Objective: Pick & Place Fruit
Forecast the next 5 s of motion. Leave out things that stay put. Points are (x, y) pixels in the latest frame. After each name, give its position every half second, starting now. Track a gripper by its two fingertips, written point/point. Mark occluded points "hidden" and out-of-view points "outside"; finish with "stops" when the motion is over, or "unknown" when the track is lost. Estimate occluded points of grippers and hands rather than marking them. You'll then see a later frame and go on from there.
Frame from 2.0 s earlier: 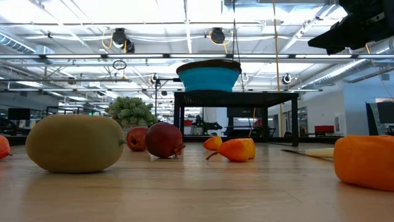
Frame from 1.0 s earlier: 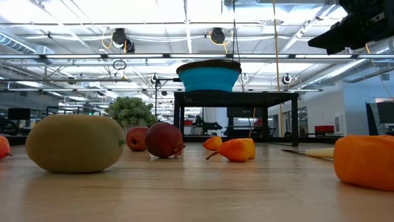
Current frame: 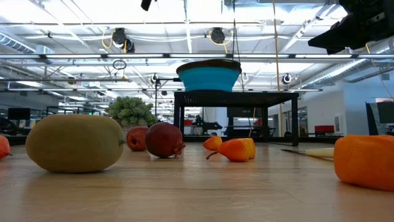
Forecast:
red-yellow mango: hidden (207, 17) (211, 37) (212, 55) hidden hidden hidden hidden hidden hidden hidden
robot's left gripper: outside (203, 14)/(212, 4) (211, 46)/(221, 40) (211, 67)/(221, 63) (209, 75)/(219, 71) (209, 78)/(219, 75) (209, 78)/(219, 75) (209, 79)/(218, 75) (208, 80)/(219, 76) (208, 58)/(218, 53) (200, 20)/(206, 11)

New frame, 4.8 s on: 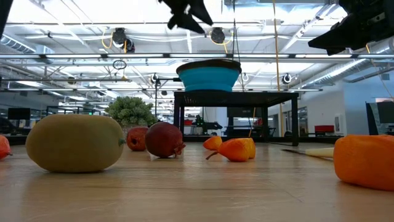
brown kiwi: (75, 144) (75, 144) (75, 144) (75, 144) (75, 144) (75, 144) (75, 144) (75, 144) (74, 143) (97, 109) (132, 57)
robot's left gripper: (204, 32)/(212, 24) (195, 10)/(199, 1) outside outside (110, 45)/(110, 43) (85, 87)/(72, 79) (78, 128)/(49, 125) (90, 150)/(64, 154) (88, 152)/(69, 155) (93, 128)/(82, 119) (156, 38)/(162, 21)

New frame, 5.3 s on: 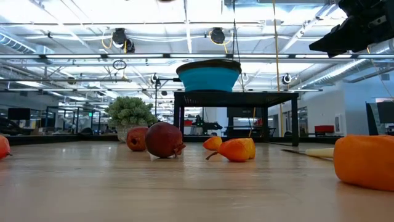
brown kiwi: hidden hidden hidden hidden hidden hidden (188, 1) (198, 16) (210, 36) hidden hidden
robot's left gripper: outside outside outside outside outside outside outside (193, 23)/(200, 15) (208, 41)/(216, 37) (211, 61)/(218, 58) (208, 74)/(216, 72)

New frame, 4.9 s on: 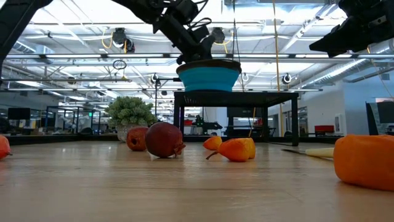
robot's left gripper: (209, 72)/(216, 70) (206, 77)/(213, 76) (205, 82)/(212, 81) (207, 81)/(213, 80) (203, 79)/(212, 78) (197, 40)/(206, 35) (158, 40)/(166, 33) (115, 32)/(124, 27) (53, 52)/(55, 52) outside outside

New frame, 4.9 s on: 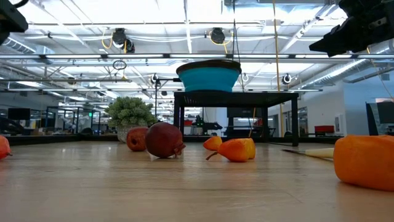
brown kiwi: hidden hidden hidden hidden hidden hidden hidden (15, 46) (71, 17) hidden hidden
robot's left gripper: outside outside outside outside outside outside outside outside/(1, 81) (95, 29)/(109, 2) outside outside

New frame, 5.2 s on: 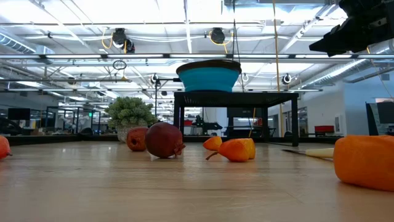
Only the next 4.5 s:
brown kiwi: hidden hidden hidden hidden hidden (183, 9) (194, 34) (201, 64) hidden hidden
robot's left gripper: outside outside outside outside outside (185, 13)/outside (200, 38)/(209, 29) (201, 68)/(211, 63) (199, 78)/(209, 74) (199, 78)/(208, 74)

